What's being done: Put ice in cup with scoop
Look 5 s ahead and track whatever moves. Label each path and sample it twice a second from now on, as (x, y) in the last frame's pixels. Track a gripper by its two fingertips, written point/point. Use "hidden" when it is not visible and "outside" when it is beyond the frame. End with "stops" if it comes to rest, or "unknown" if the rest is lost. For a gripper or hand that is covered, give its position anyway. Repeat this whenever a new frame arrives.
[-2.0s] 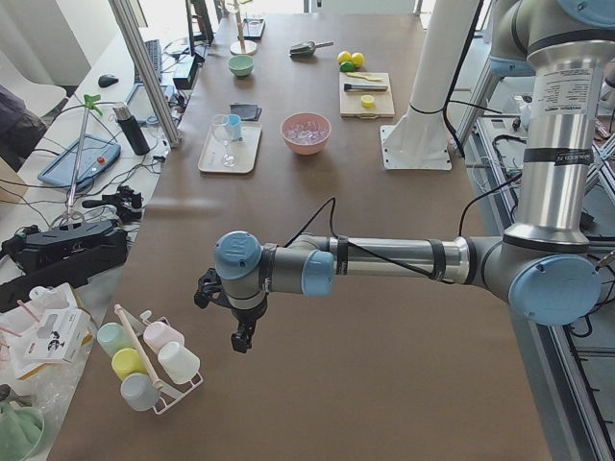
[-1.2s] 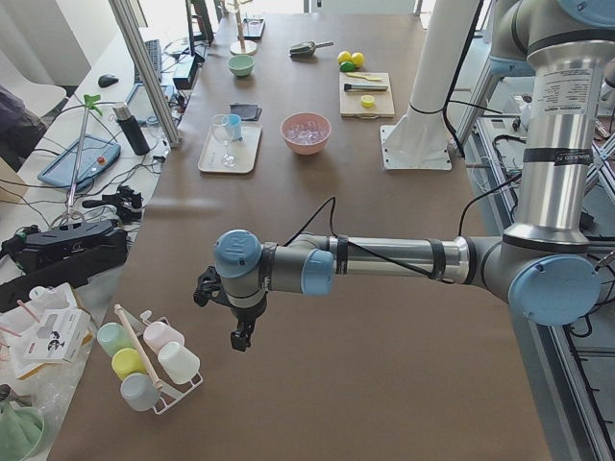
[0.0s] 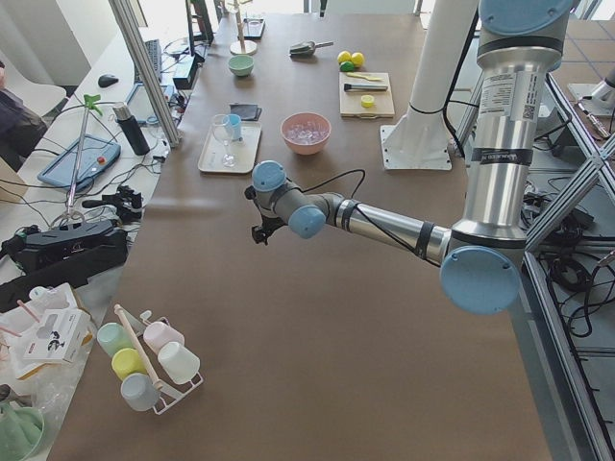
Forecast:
metal scoop: (307, 48) (307, 48) (307, 48) (307, 48) (307, 48) (307, 48) (307, 48) (306, 48) (304, 47) (295, 41) (293, 43)
robot's left gripper: (266, 242)/(290, 229) (279, 220)/(303, 211) (280, 210)/(304, 204) (280, 195)/(304, 191) (287, 181)/(310, 179) (297, 168)/(319, 168) (301, 164)/(323, 165) (295, 159)/(317, 159) stops
robot's right gripper: (320, 18)/(321, 10) (318, 25)/(320, 17) (318, 34)/(320, 26) (322, 44)/(322, 35) (325, 49)/(324, 41) (326, 50)/(325, 43) (326, 50)/(325, 46) (326, 49)/(326, 47) (325, 45)/(324, 43) (315, 37)/(314, 35) (313, 32)/(310, 30)

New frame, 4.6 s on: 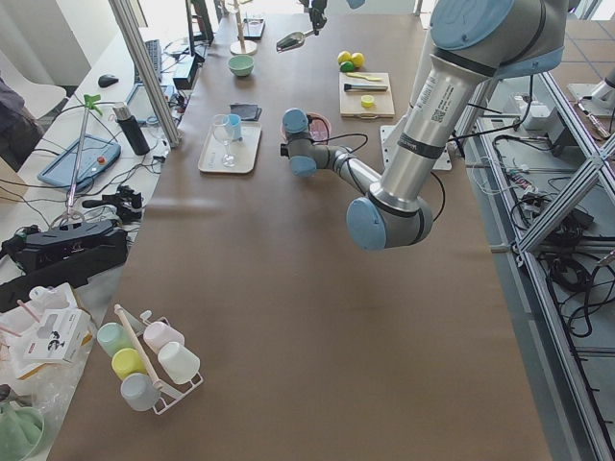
metal scoop: (293, 40) (293, 44) (293, 47) (295, 56) (298, 69) (301, 82) (306, 86) (307, 93) (306, 101) (306, 109) (305, 114)
robot's right gripper: (315, 36)/(313, 34) (313, 31)/(310, 29) (305, 27)/(301, 25) (306, 32)/(302, 31) (315, 49)/(310, 48) (311, 55)/(307, 54) (314, 55)/(310, 54) (313, 64)/(309, 63) (313, 71)/(308, 70) (312, 81)/(307, 80) (311, 87)/(307, 87)

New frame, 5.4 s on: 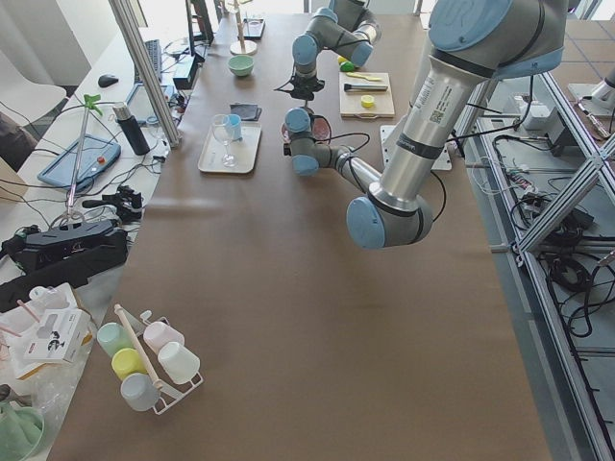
metal scoop: (305, 117) (304, 119) (304, 121) (304, 123) (304, 122) (304, 122) (305, 119) (304, 113) (299, 108) (288, 102) (277, 96)
portion of clear ice cubes: hidden hidden hidden hidden hidden hidden hidden hidden (298, 109) (287, 104) (275, 99)
robot's right gripper: (309, 92)/(305, 91) (309, 95)/(304, 94) (308, 99)/(303, 98) (308, 102)/(303, 101) (309, 104)/(305, 103) (311, 105)/(306, 104) (311, 102)/(306, 101) (312, 99)/(307, 98) (312, 96)/(308, 95) (311, 92)/(306, 91) (298, 83)/(294, 82)

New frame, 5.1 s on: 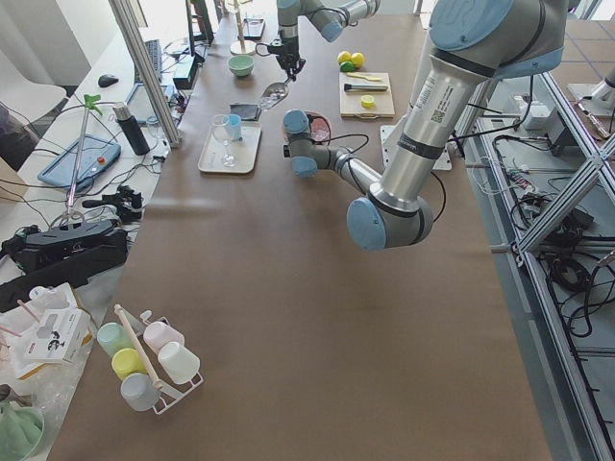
metal scoop: (275, 94) (256, 90) (240, 87) (236, 88) (234, 89) (237, 92) (239, 96) (242, 93) (246, 85) (251, 75) (268, 48)
portion of clear ice cubes: (272, 98) (253, 94) (236, 91) (232, 93) (230, 94) hidden hidden hidden hidden hidden hidden
robot's left gripper: (294, 159)/(316, 158) (294, 160)/(315, 159) (290, 167)/(313, 166) (290, 173)/(313, 170) (284, 180)/(308, 173) (283, 204)/(302, 187) (261, 232)/(274, 207) (255, 265)/(265, 235) (257, 319)/(264, 285) (261, 332)/(267, 297) (262, 334)/(268, 299)
robot's right gripper: (293, 81)/(289, 79) (273, 72)/(269, 70) (260, 72)/(257, 71) (256, 71)/(253, 70) (255, 70)/(251, 68) (257, 73)/(254, 71) (259, 73)/(255, 71) (259, 72)/(255, 70) (259, 67)/(255, 65) (271, 54)/(267, 52) (293, 43)/(292, 40)

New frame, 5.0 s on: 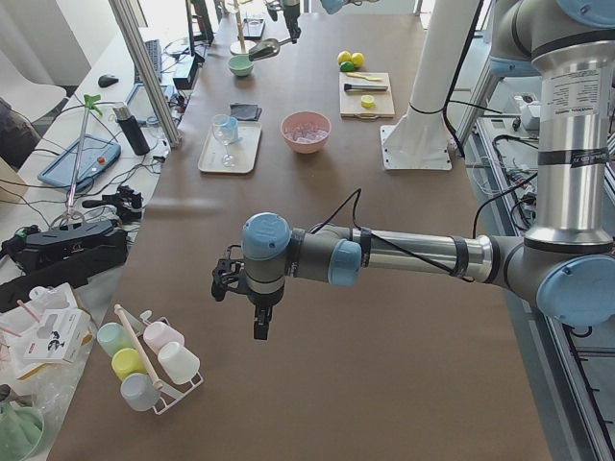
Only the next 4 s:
metal scoop: (267, 48) (279, 44) (290, 41) (294, 46) (296, 48) stops
robot's right gripper: (293, 43)/(291, 40) (306, 44)/(306, 41) (311, 46)/(311, 43) (314, 50)/(314, 48) (315, 51)/(316, 49) (315, 51)/(315, 48) (311, 41)/(312, 34) (312, 8)/(312, 2) outside

